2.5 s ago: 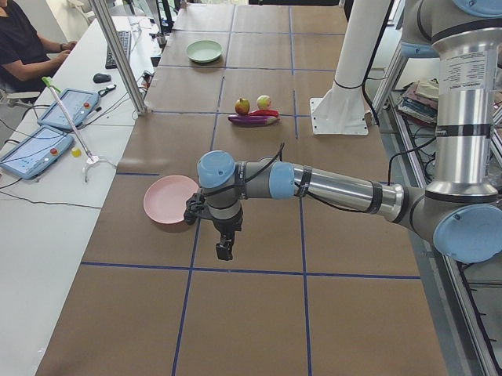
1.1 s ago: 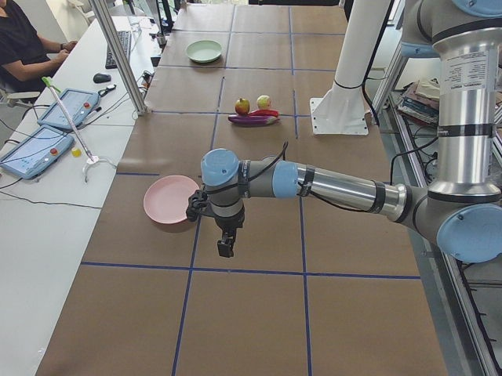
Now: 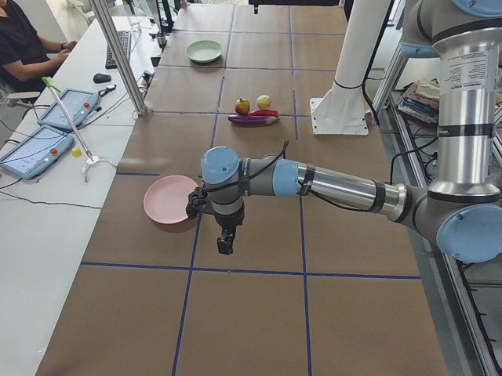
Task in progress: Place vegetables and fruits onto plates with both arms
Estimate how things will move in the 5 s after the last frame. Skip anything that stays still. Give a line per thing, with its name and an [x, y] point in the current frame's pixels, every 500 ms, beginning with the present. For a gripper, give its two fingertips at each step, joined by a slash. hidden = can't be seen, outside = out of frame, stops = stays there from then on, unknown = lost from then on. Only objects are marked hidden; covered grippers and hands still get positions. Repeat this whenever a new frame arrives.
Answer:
yellow-pink peach: [264, 102] [264, 102] [264, 102] [264, 102] [264, 102] [264, 102] [261, 90] [252, 73] [231, 50] [218, 41] [208, 37]
robot's left gripper: [229, 251]/[238, 225] [227, 249]/[237, 224] [226, 250]/[235, 225] [225, 250]/[235, 225] [226, 251]/[236, 225] [226, 251]/[236, 225] [226, 250]/[236, 225] [224, 249]/[235, 224] [220, 230]/[233, 209] [223, 183]/[232, 164] [244, 138]/[248, 122]
robot's right gripper: [254, 19]/[254, 15] [243, 49]/[246, 45] [249, 86]/[251, 80] [256, 99]/[258, 90] [261, 103]/[262, 94] [261, 108]/[262, 99] [261, 106]/[262, 99] [246, 77]/[248, 71] [223, 51]/[224, 43] [209, 39]/[210, 31] [207, 43]/[208, 35]

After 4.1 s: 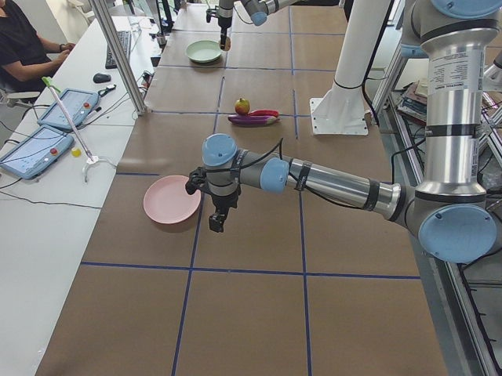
yellow-pink peach: [225, 44] [215, 40] [206, 39] [200, 45] stops
purple eggplant: [253, 120] [253, 120] [253, 120] [253, 120] [247, 116] [239, 113] [203, 146] [166, 178] [159, 191] [157, 200] [157, 201]
red chili pepper: [263, 114] hidden hidden [263, 114] [265, 110] [267, 106] [270, 105] stops
robot's left gripper: [220, 221]/[231, 199] [226, 168]/[234, 150] [250, 132]/[253, 117] [261, 126]/[263, 113] [260, 126]/[261, 119] [248, 118]/[249, 113] [211, 137]/[211, 132] [175, 180]/[176, 176] [164, 206]/[165, 195] [166, 200]/[169, 183] [166, 198]/[169, 181]
robot's right gripper: [218, 45]/[219, 37] [208, 40]/[209, 32] [207, 44]/[208, 35] [206, 44]/[207, 34] [206, 44]/[207, 34] [206, 44]/[206, 34] [207, 50]/[208, 42] [217, 55]/[220, 51] [243, 71]/[247, 66] [262, 91]/[266, 84] [261, 96]/[265, 88]

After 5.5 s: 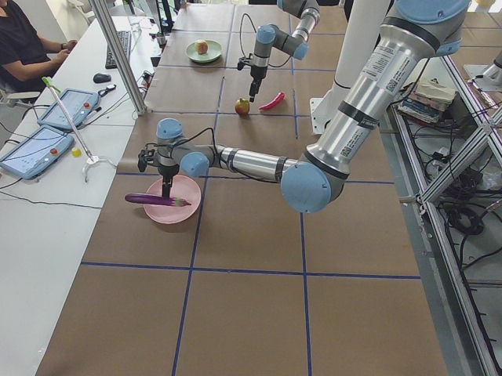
red-yellow pomegranate: [242, 107] [242, 107] [237, 99] [223, 79] [209, 58] [203, 50] [203, 50] [203, 52] stops
red chili pepper: [273, 103] [273, 103] [273, 103] [273, 103] [273, 103] [273, 103] [273, 103] [273, 103] [272, 104] [235, 125] [199, 146]
robot's left gripper: [167, 198]/[170, 181] [167, 198]/[170, 181] [169, 192]/[170, 175] [201, 159]/[200, 142] [243, 125]/[237, 110] [262, 115]/[252, 103] [275, 112]/[263, 102] [281, 111]/[269, 102] [280, 108]/[273, 102] [263, 98]/[261, 95] [211, 126]/[210, 122]
robot's right gripper: [249, 104]/[254, 96] [241, 109]/[245, 100] [238, 111]/[243, 103] [221, 90]/[226, 84] [204, 61]/[207, 53] [199, 52]/[201, 43] [200, 51]/[202, 41] [199, 44]/[200, 35] [199, 41]/[200, 33] [199, 40]/[200, 32] [204, 38]/[205, 30]

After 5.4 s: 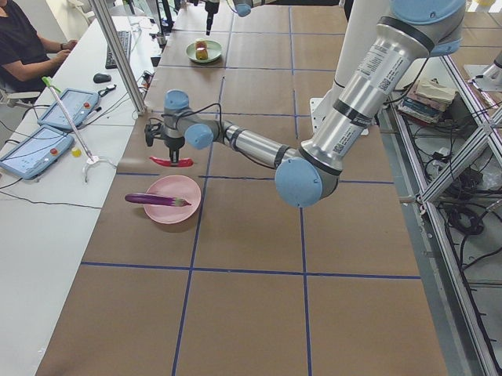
red chili pepper: [172, 162] [168, 177] [166, 186] hidden hidden hidden [166, 190] stops
robot's left gripper: [174, 167]/[174, 163] [162, 196]/[163, 188] [163, 188]/[165, 168] [151, 204]/[159, 182] [147, 246]/[162, 221] [180, 264]/[190, 236] [200, 267]/[208, 240] [210, 271]/[217, 243] [218, 279]/[225, 252] [210, 273]/[221, 247] [199, 246]/[212, 222]
robot's right gripper: [208, 36]/[209, 28] [209, 35]/[210, 28] [213, 28]/[214, 22] [219, 8]/[221, 2] [234, 0]/outside [250, 1]/outside [256, 3]/outside stops

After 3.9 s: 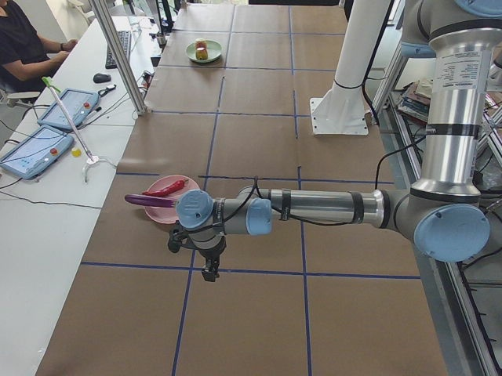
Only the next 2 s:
robot's left gripper: [216, 276]/[223, 248] [217, 280]/[226, 253] [199, 251]/[212, 227] [204, 242]/[218, 219] [210, 243]/[223, 219]

